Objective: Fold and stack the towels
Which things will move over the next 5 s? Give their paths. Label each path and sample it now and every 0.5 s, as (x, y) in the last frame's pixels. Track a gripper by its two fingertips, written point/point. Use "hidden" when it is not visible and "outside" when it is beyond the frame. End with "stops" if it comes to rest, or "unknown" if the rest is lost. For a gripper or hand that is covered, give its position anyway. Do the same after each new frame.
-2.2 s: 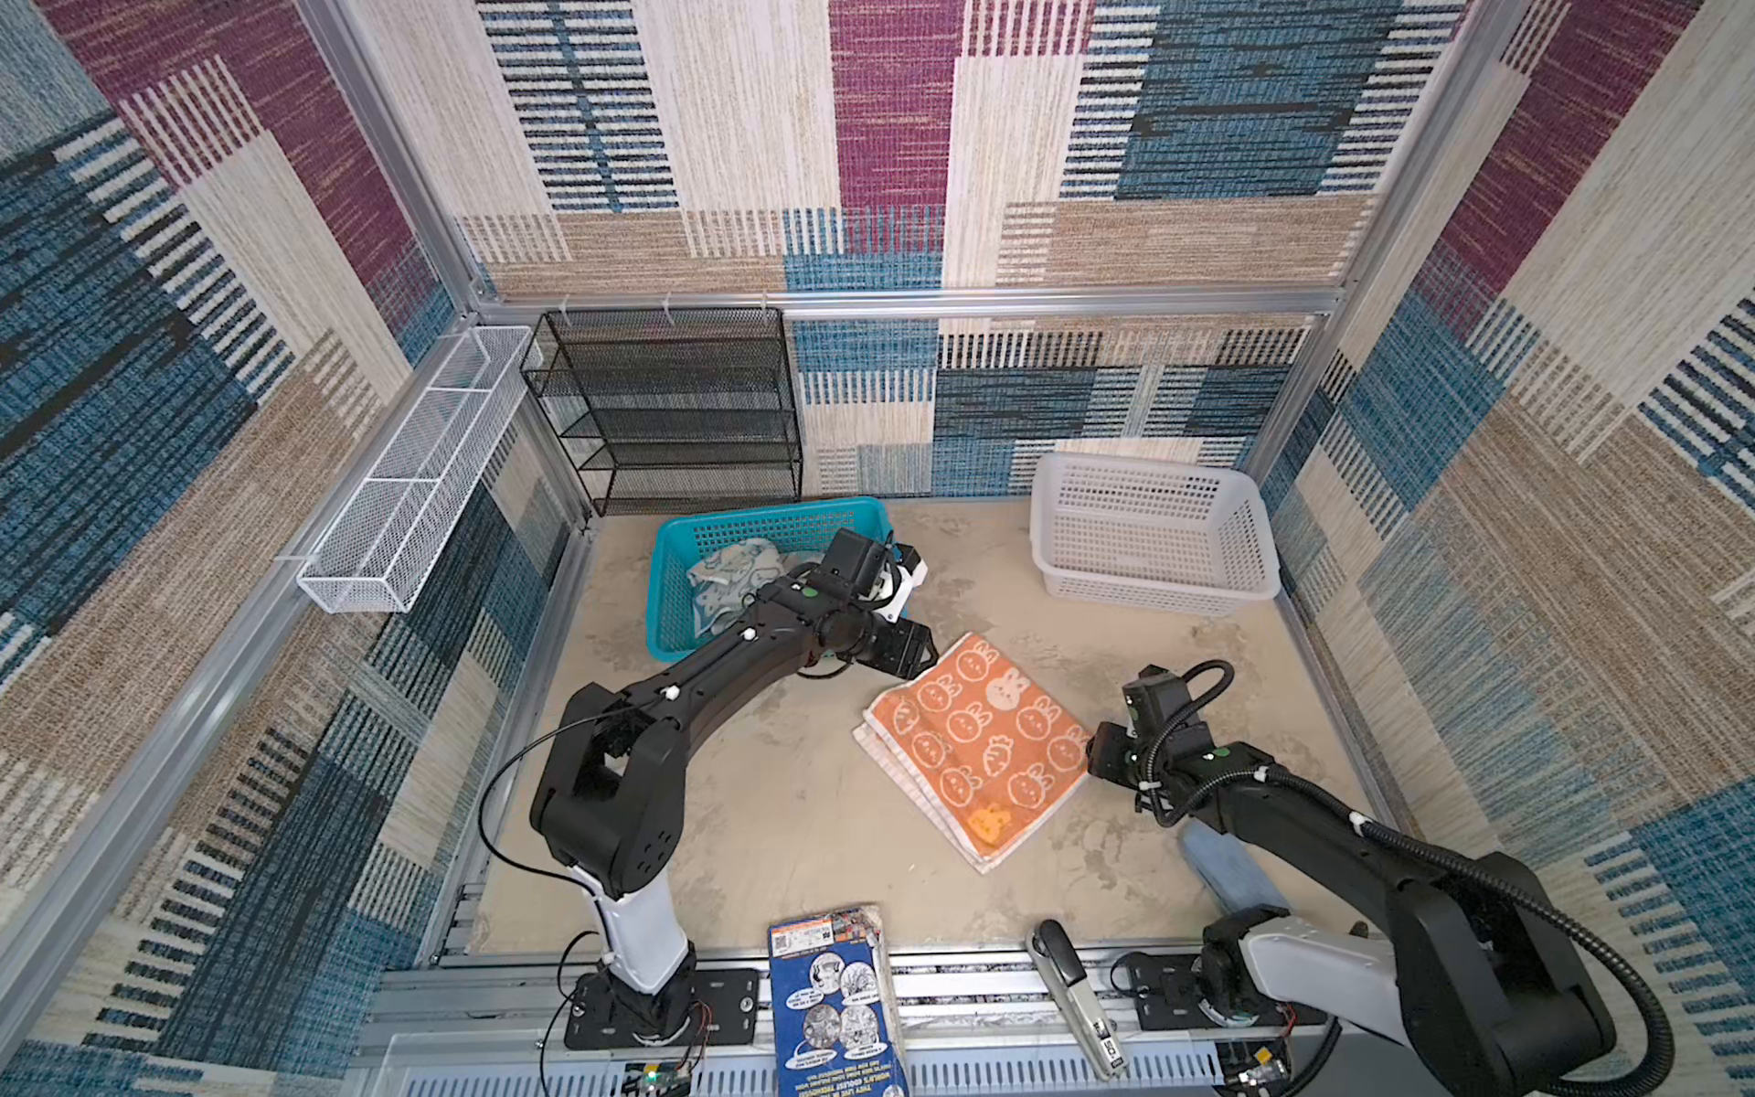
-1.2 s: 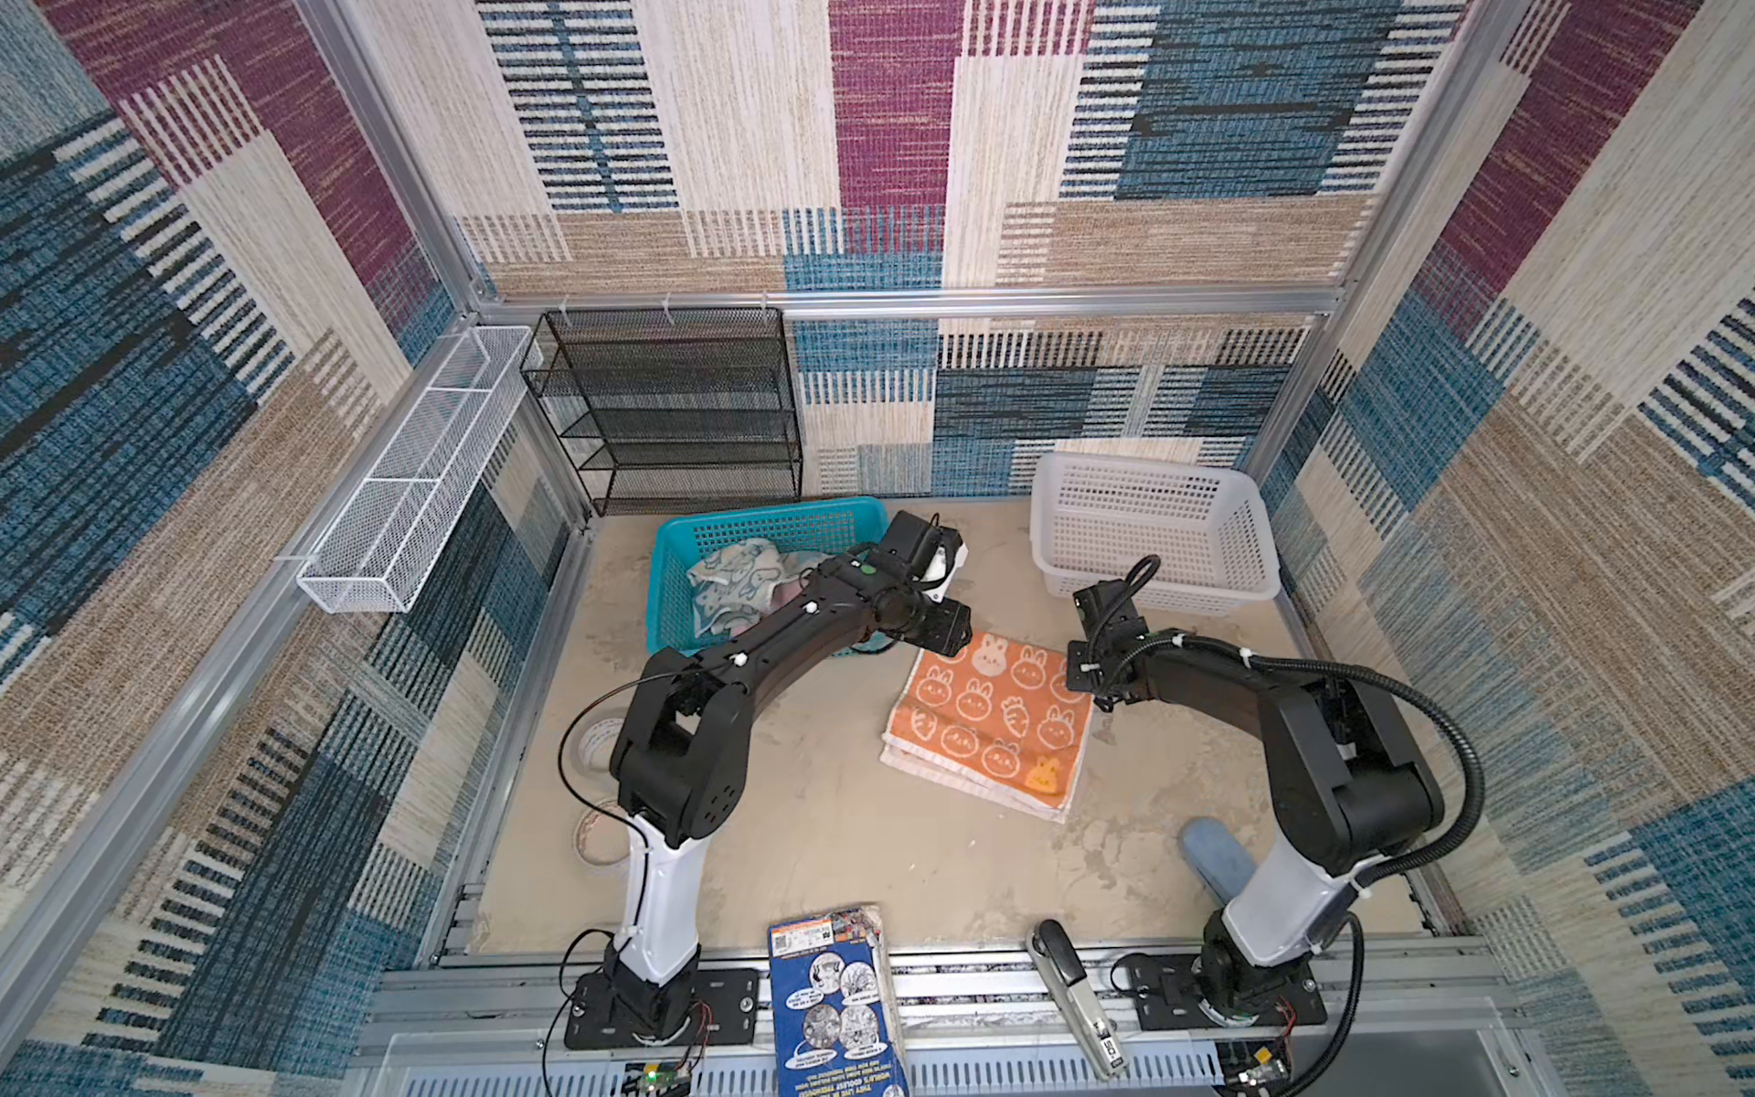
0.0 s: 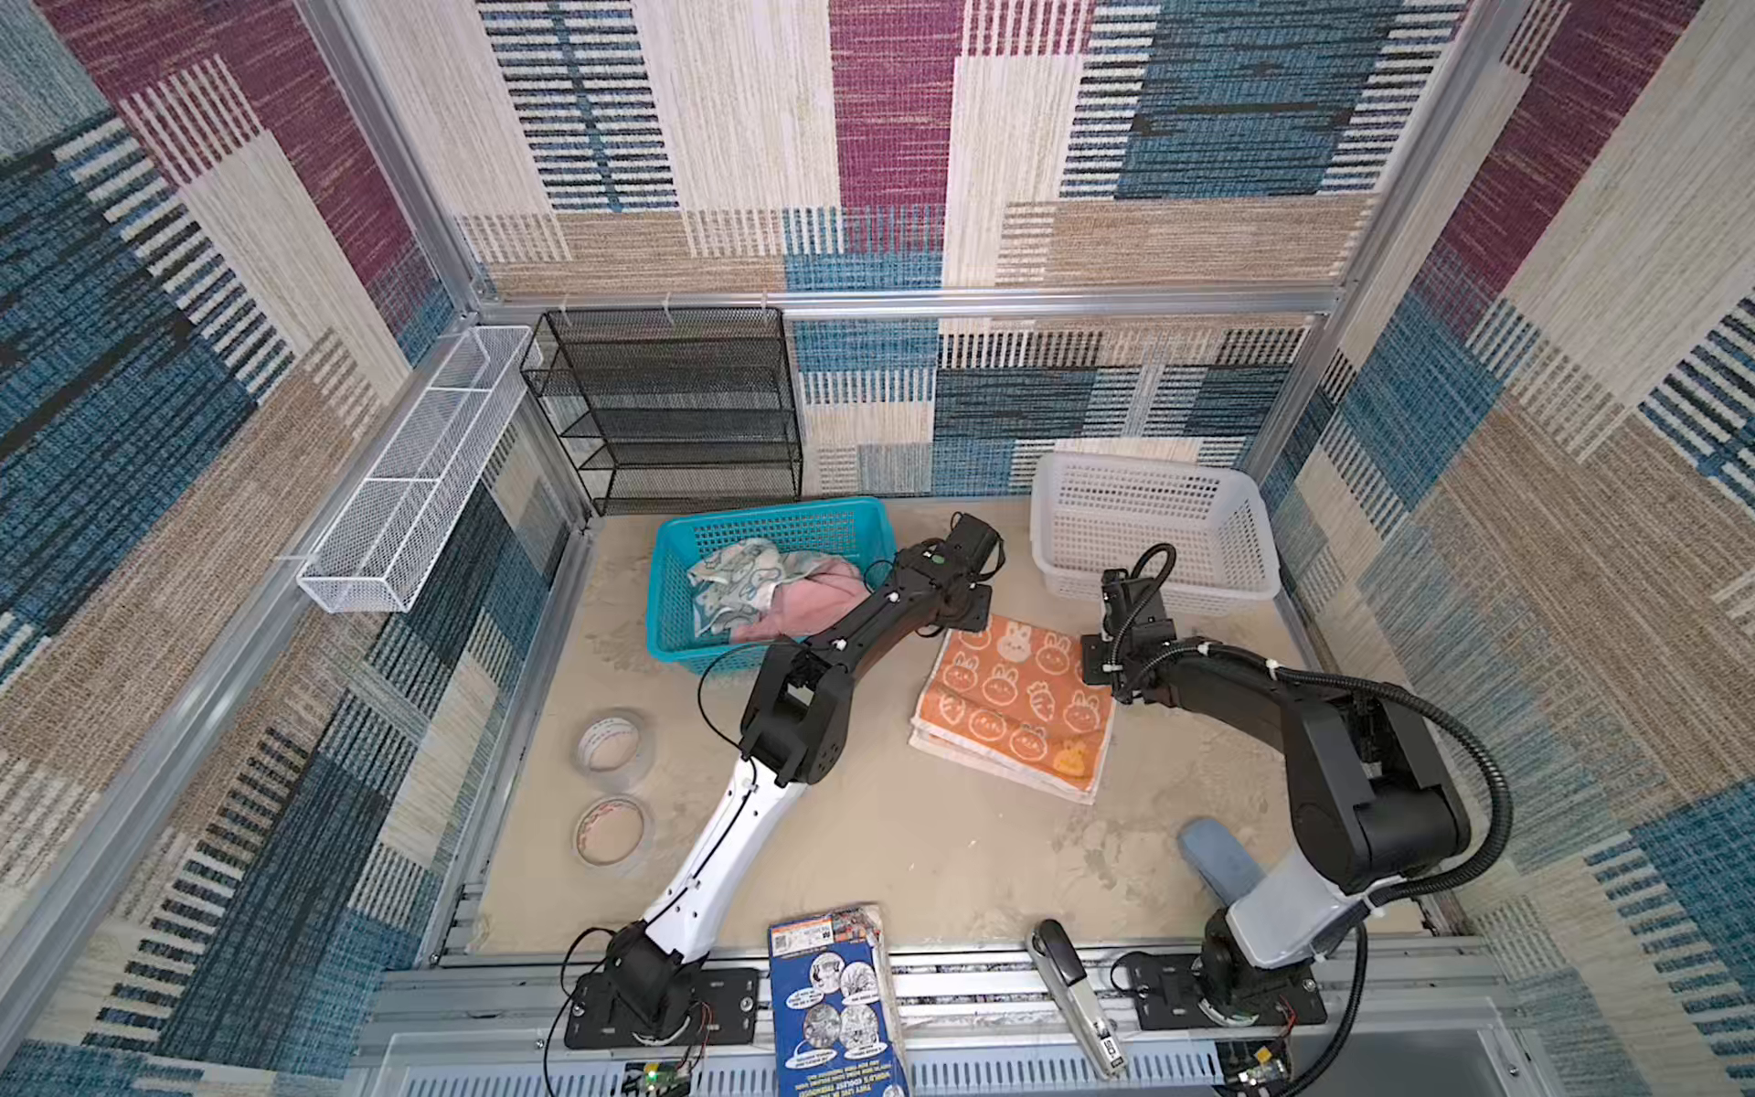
orange bunny towel: (1017, 708) (1017, 708) (1017, 706) (1015, 694) (1013, 670) (1012, 657) (1005, 677) (1000, 677) (995, 677) (993, 697) (992, 702)
robot's left gripper: (954, 614)/(975, 617) (953, 611)/(974, 613) (965, 608)/(967, 608) (953, 599)/(955, 599) (922, 598)/(924, 599) (906, 610)/(908, 611) (900, 622)/(902, 622) (913, 599)/(915, 599) (917, 601)/(919, 602) (909, 635)/(911, 635) (902, 669)/(904, 669)
robot's right gripper: (1104, 653)/(1105, 653) (1101, 651)/(1102, 651) (1100, 652)/(1101, 651) (1104, 631)/(1106, 631) (1119, 608)/(1120, 608) (1122, 604)/(1123, 604) (1119, 617)/(1120, 616) (1109, 608)/(1110, 608) (1100, 626)/(1101, 626) (1091, 674)/(1092, 674) (1081, 726)/(1082, 726)

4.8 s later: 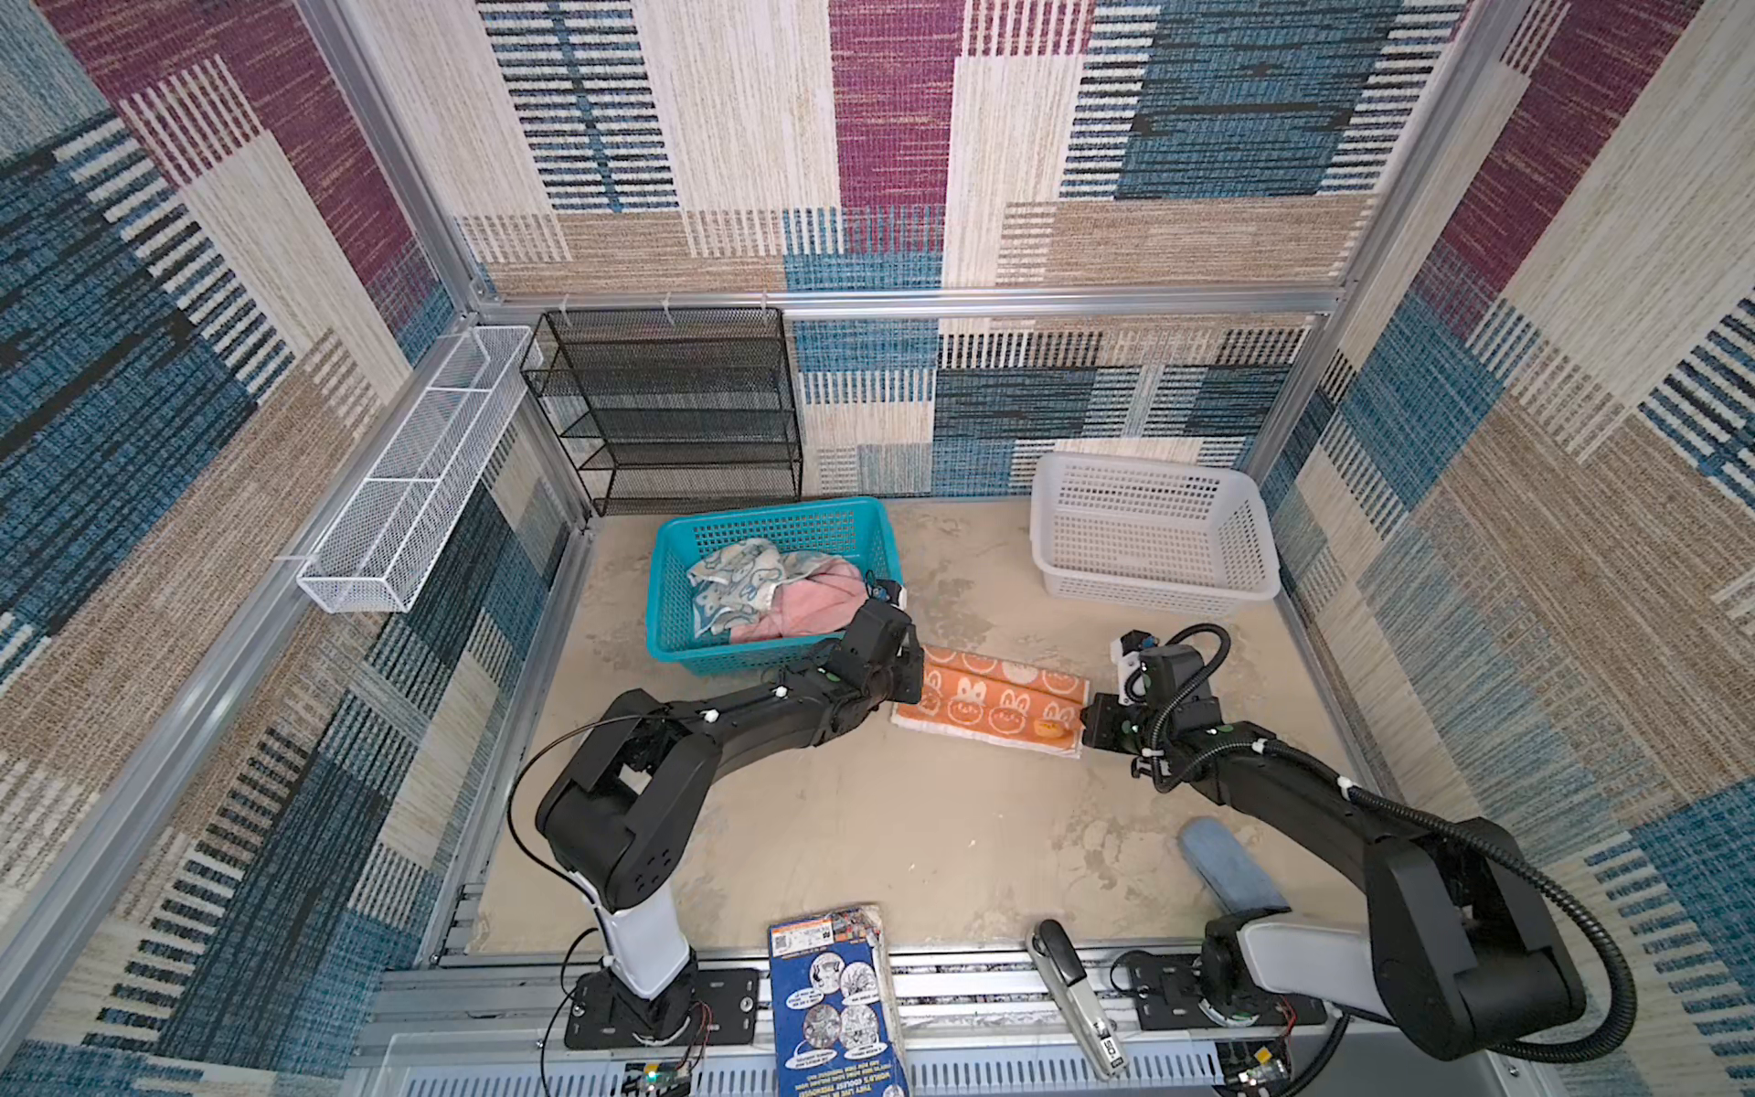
orange bunny towel: (993, 702) (991, 702) (990, 702) (995, 701) (995, 696) (986, 659) (977, 559) (1022, 494) (1076, 504) (1124, 541) (1137, 547)
robot's left gripper: (904, 660)/(906, 660) (883, 681)/(904, 683) (901, 669)/(930, 671) (924, 717)/(949, 719) (928, 718)/(952, 718) (906, 712)/(963, 714) (890, 704)/(948, 709) stops
robot's right gripper: (1084, 714)/(1085, 714) (1061, 728)/(1100, 735) (1055, 711)/(1097, 722) (1056, 715)/(1087, 725) (1053, 706)/(1061, 709) (1040, 645)/(1042, 646) (1020, 531)/(1023, 531) (1070, 434)/(1072, 435) (1166, 501)/(1168, 502) (1204, 539)/(1206, 539) (1173, 521)/(1239, 528)

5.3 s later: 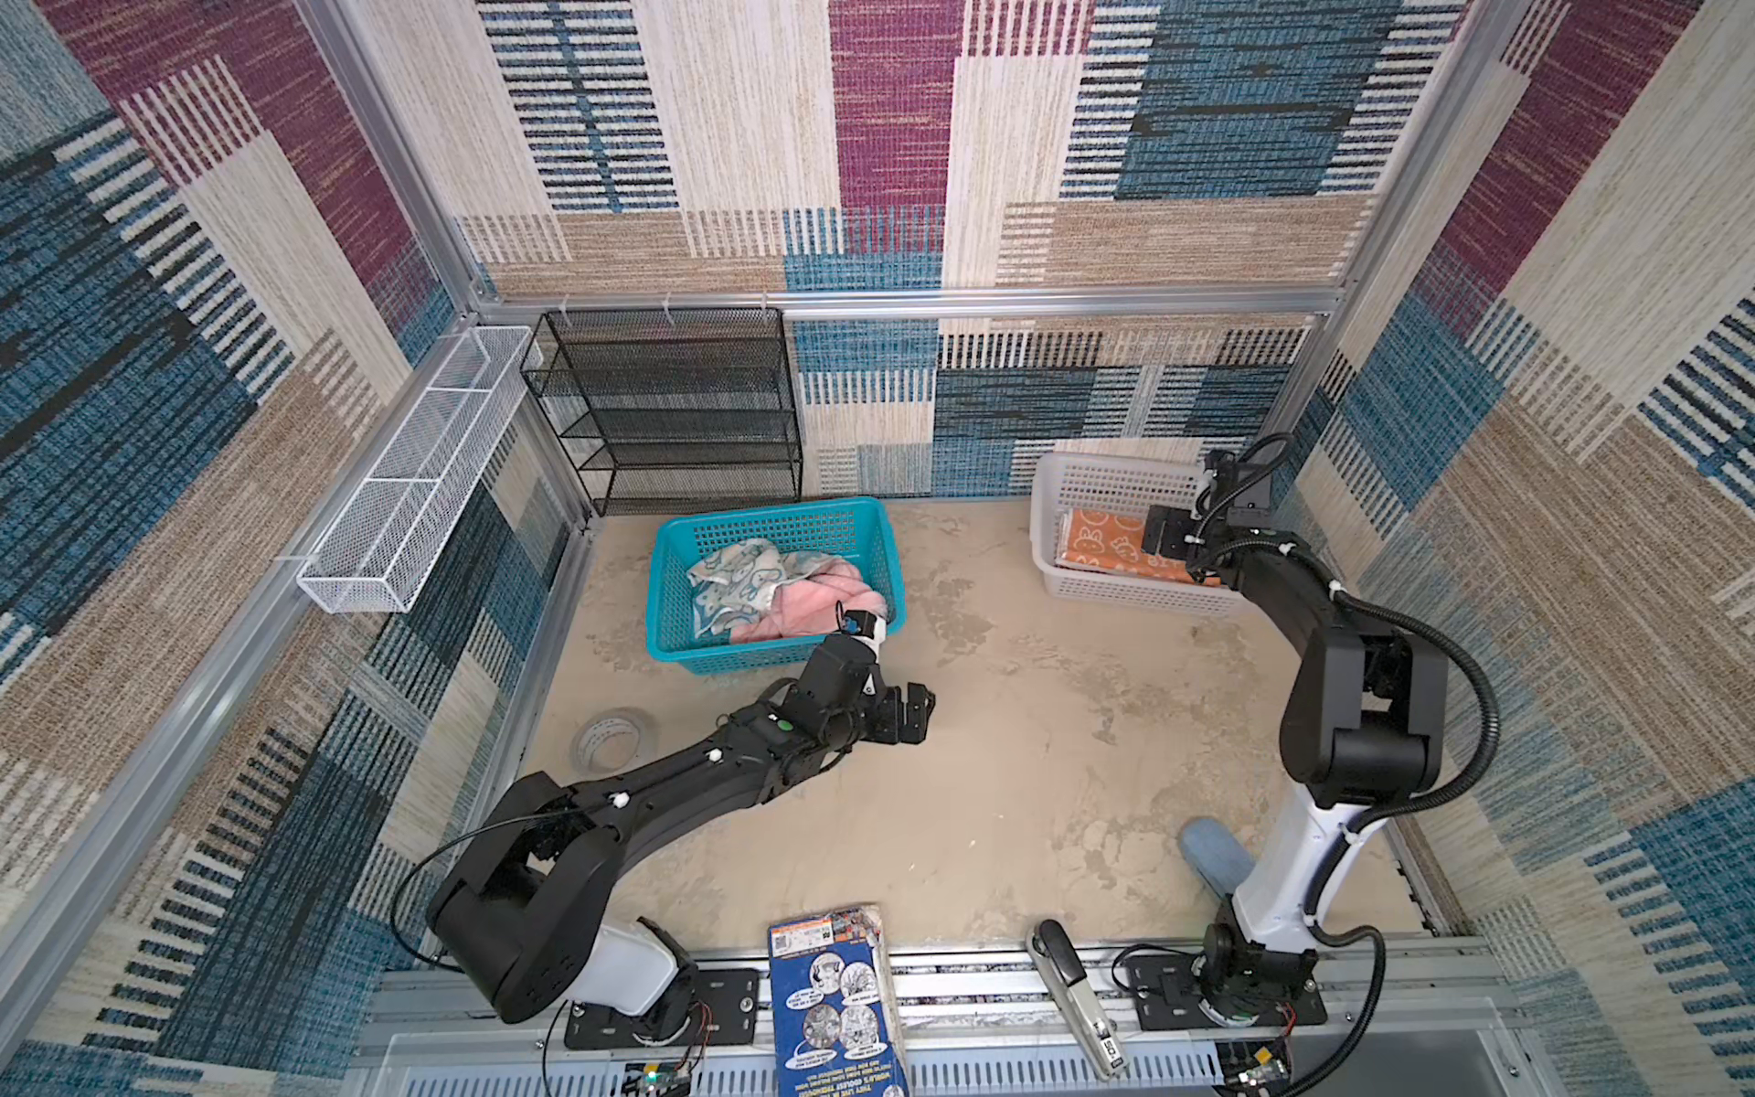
blue and white bunny towel: (746, 581) (746, 581) (746, 581) (746, 581) (749, 577) (793, 566) (921, 601) (987, 699) (958, 718) stops
robot's left gripper: (869, 694)/(932, 700) (814, 678)/(882, 675) (752, 627)/(816, 613) (744, 590)/(785, 581) (756, 566)/(759, 566) (764, 493)/(768, 492) (938, 550)/(941, 551) (939, 662)/(942, 662) (849, 703)/(895, 703) (881, 696)/(922, 708) (888, 688)/(928, 700)
robot's right gripper: (1150, 525)/(1215, 535) (1078, 542)/(1140, 544) (1008, 619)/(1065, 614) (1020, 653)/(1078, 650) (1021, 649)/(1079, 650) (1018, 652)/(1078, 653) (1053, 624)/(1119, 633) (1099, 635)/(1170, 645) (1066, 648)/(1133, 647) (1044, 651)/(1097, 651) (1020, 681)/(1048, 685)

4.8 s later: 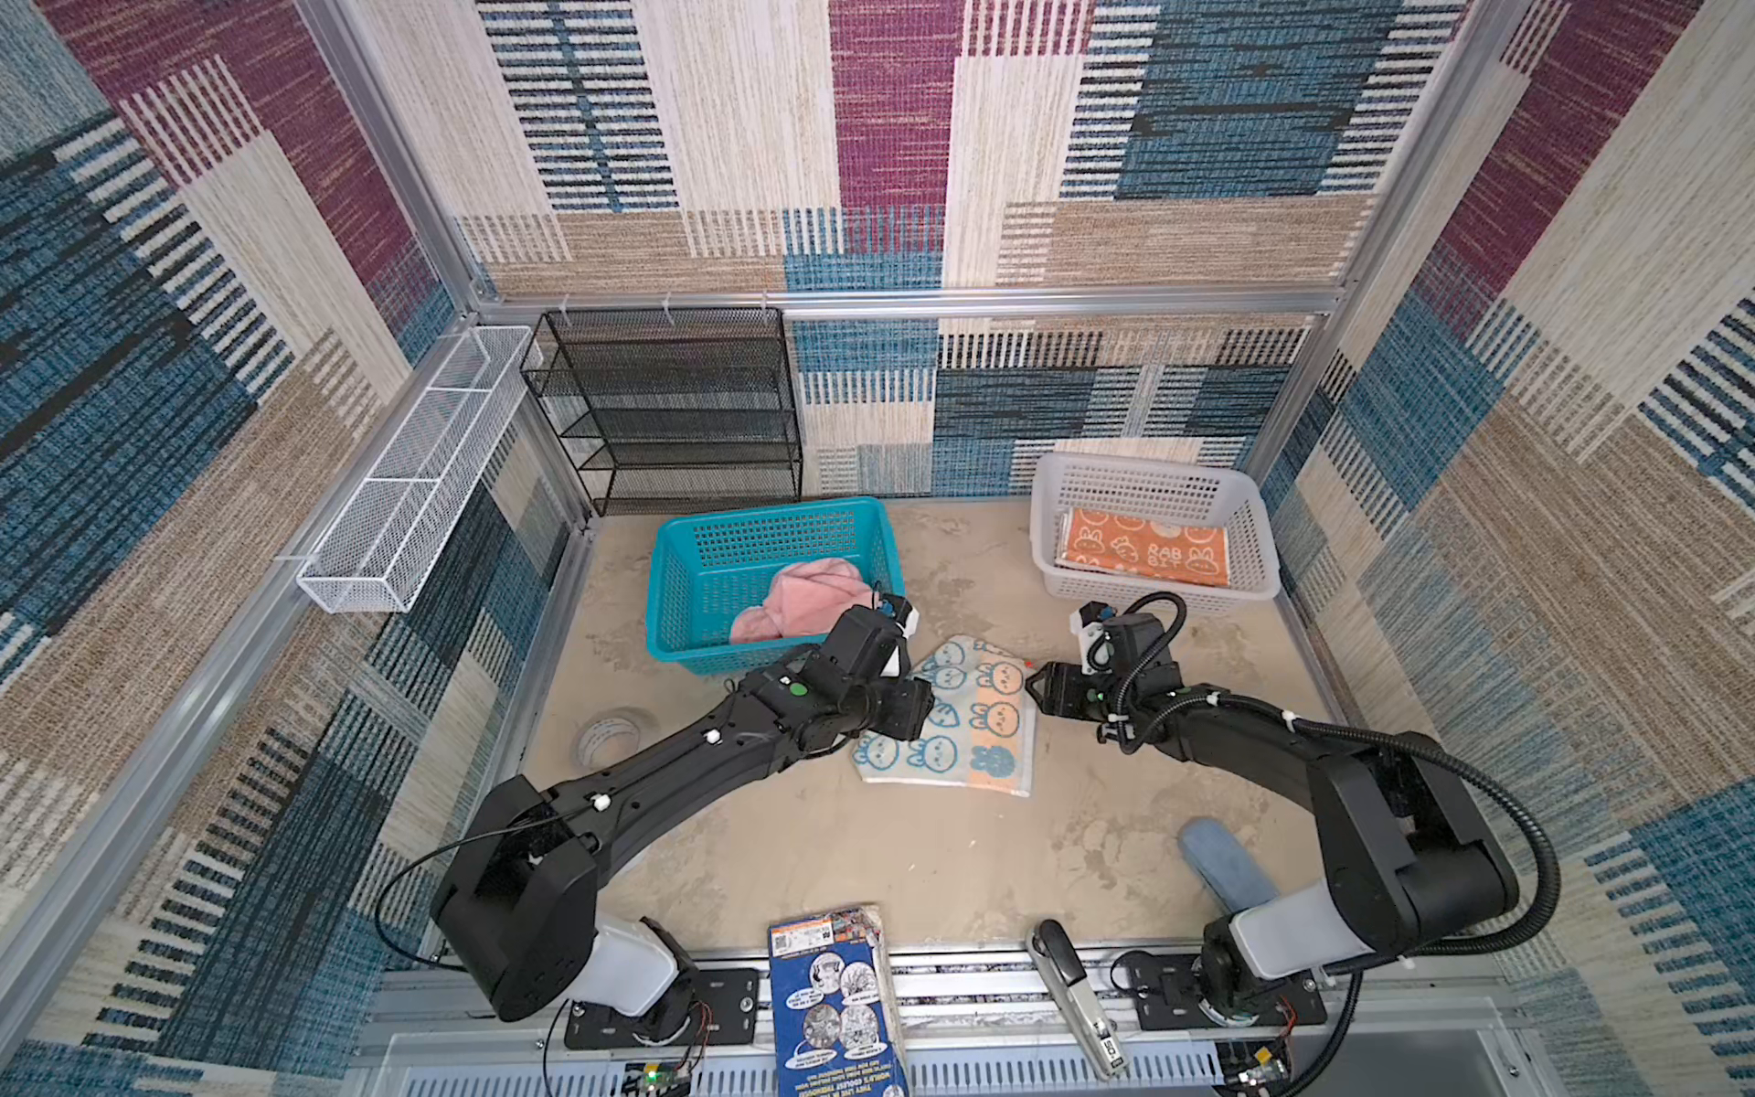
blue and white bunny towel: (952, 721) (952, 721) (972, 695) (1008, 639) (990, 655) (976, 680) (973, 686) (973, 686) (965, 686) (952, 680) (959, 655)
robot's left gripper: (891, 690)/(931, 702) (884, 690)/(925, 702) (877, 686)/(918, 699) (859, 669)/(903, 683) (829, 640)/(880, 655) (874, 560)/(927, 593) (931, 571)/(977, 585) (950, 592)/(973, 594) (938, 593)/(941, 594) (913, 584)/(916, 584) (911, 582)/(914, 583)
robot's right gripper: (1027, 684)/(1063, 688) (1018, 679)/(1037, 683) (1034, 632)/(1035, 632) (1034, 547)/(1036, 546) (1004, 624)/(1005, 623) (995, 632)/(996, 631) (985, 637)/(986, 636) (976, 643)/(977, 642) (961, 656)/(968, 647) (982, 697)/(998, 687) (996, 656)/(997, 656)

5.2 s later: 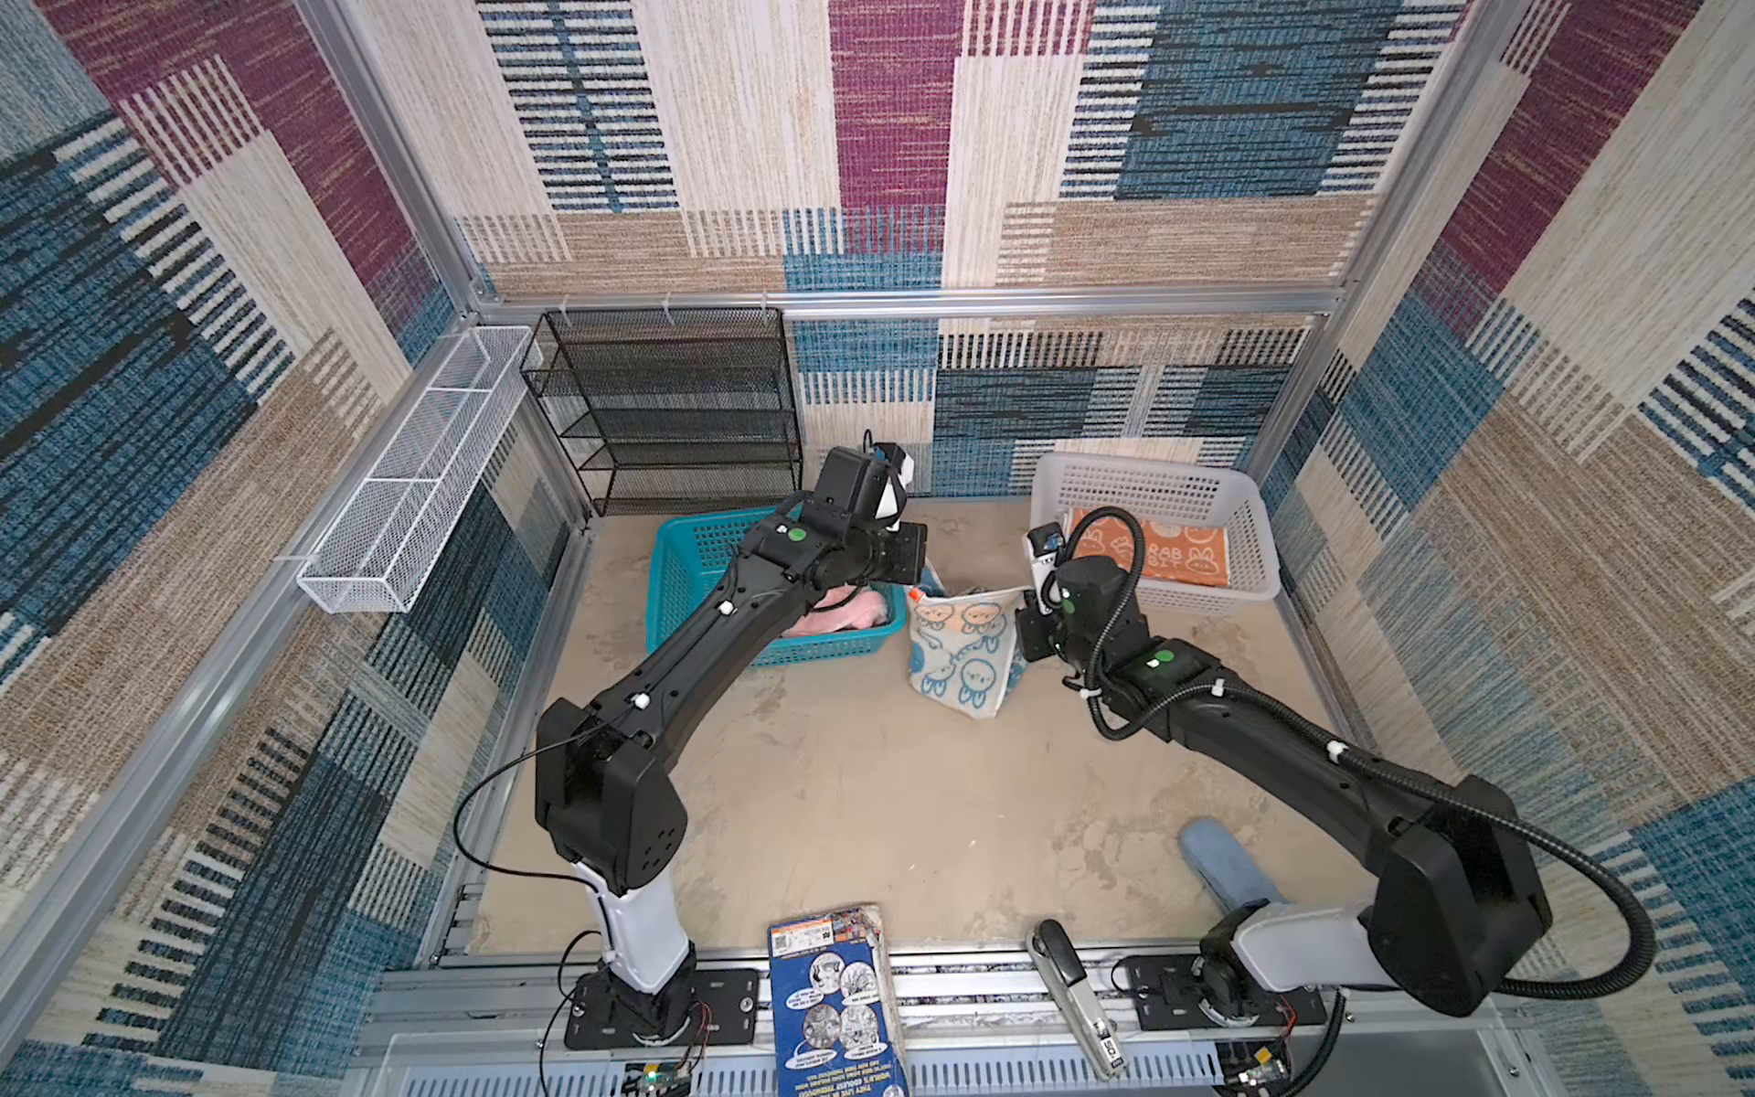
blue and white bunny towel: (962, 644) (998, 540) (1006, 591) (1007, 642) (1009, 653) (1009, 653) (1009, 655) (1009, 655) (1011, 654) (1010, 650) (1008, 619)
robot's left gripper: (918, 552)/(921, 552) (938, 455)/(941, 455) (935, 482)/(937, 482) (921, 625)/(924, 624) (905, 657)/(938, 656) (910, 635)/(945, 661) (933, 584)/(971, 636) (996, 621)/(1013, 675) (973, 677)/(979, 697) (952, 702)/(952, 703) (955, 574)/(956, 576)
robot's right gripper: (1028, 594)/(1030, 594) (1123, 477)/(1125, 477) (1120, 507)/(1122, 507) (1072, 586)/(1074, 586) (1069, 575)/(1070, 574) (1063, 577)/(1065, 576) (1044, 590)/(1045, 589) (1028, 592)/(1029, 591) (1035, 577)/(1037, 576) (1036, 572)/(1037, 571) (1071, 531)/(1072, 531)

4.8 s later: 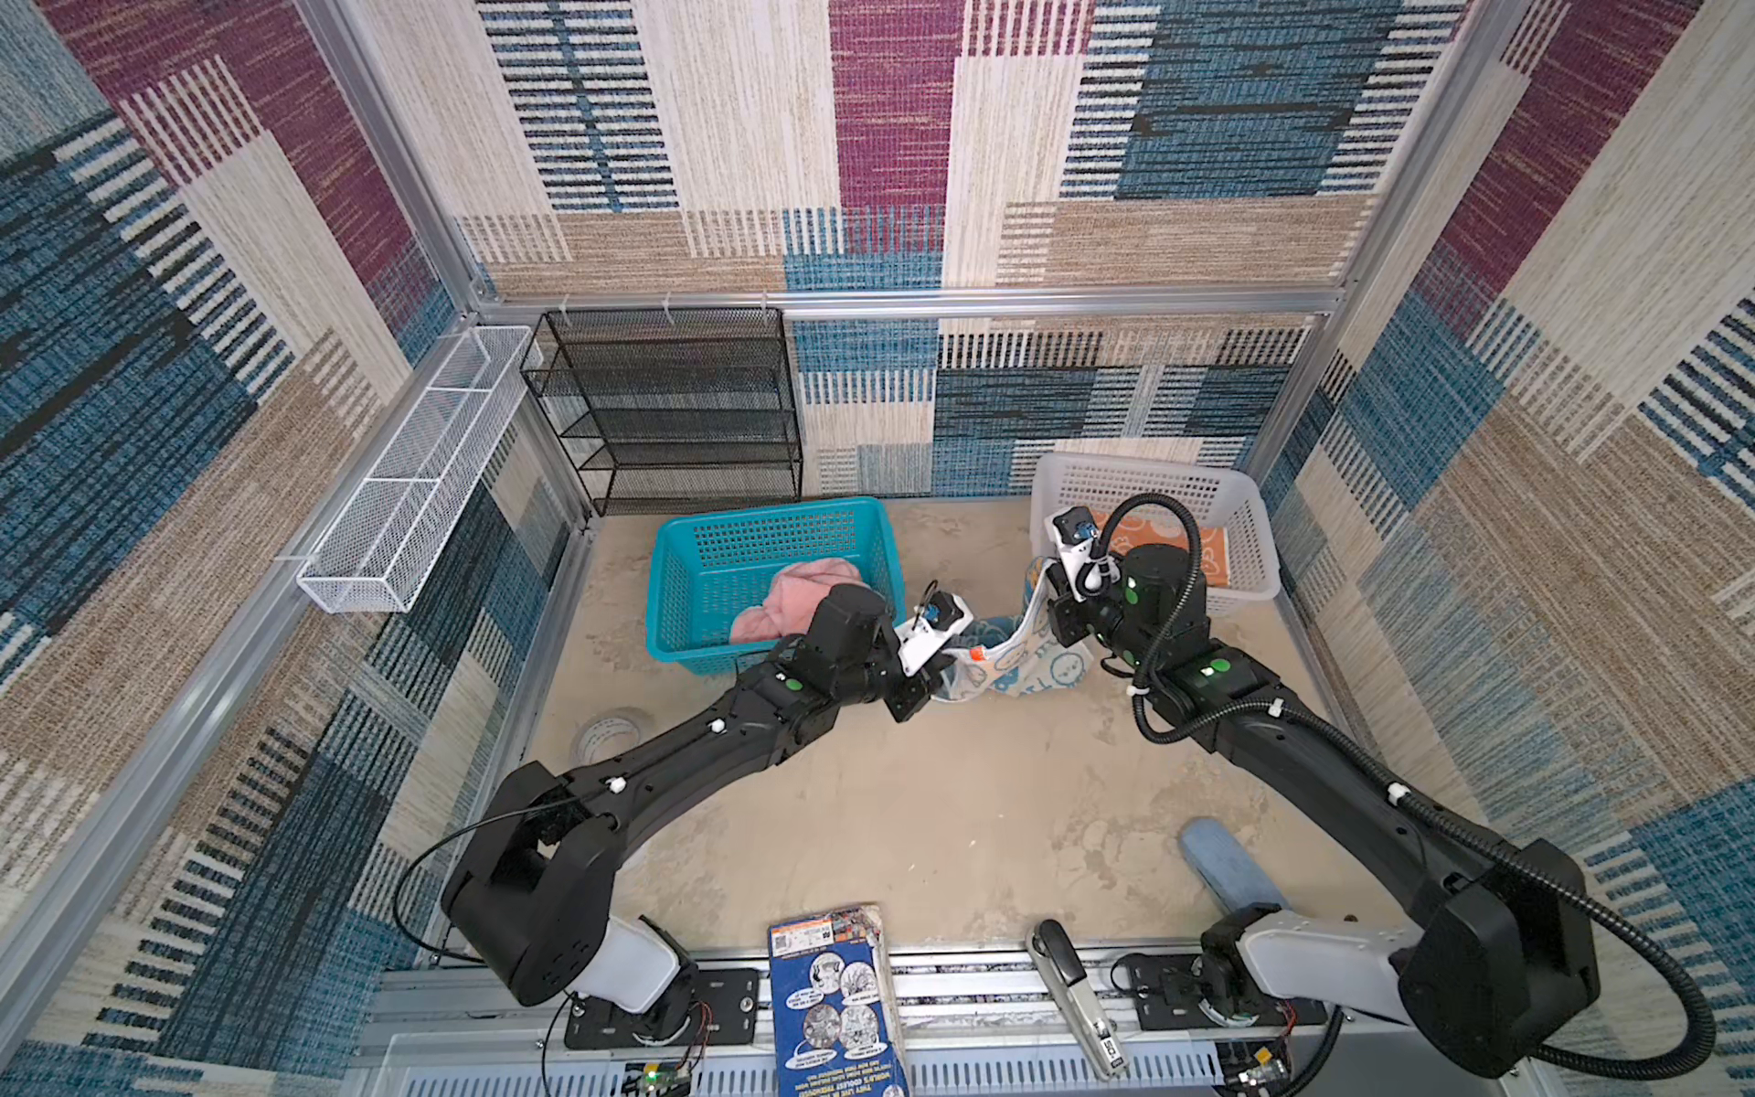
blue and white bunny towel: (1009, 647) (1007, 596) (1011, 600) (992, 642) (998, 655) (996, 675) (993, 692) (993, 700) stops
robot's left gripper: (951, 658)/(952, 660) (940, 507)/(942, 509) (914, 510)/(917, 512) (916, 511)/(919, 513) (935, 516)/(937, 517) (932, 562)/(934, 563) (920, 603)/(922, 604) (911, 644)/(913, 645) (903, 668)/(905, 669) (899, 705)/(902, 706) (877, 707)/(911, 727)
robot's right gripper: (1047, 563)/(1048, 562) (1112, 478)/(1114, 477) (1154, 477)/(1156, 476) (1128, 499)/(1130, 499) (1116, 537)/(1118, 537) (1093, 608)/(1094, 608) (1081, 650)/(1082, 650) (1063, 713)/(1064, 712) (1046, 749)/(1047, 749) (1044, 777)/(1046, 777) (1034, 763)/(1069, 766)

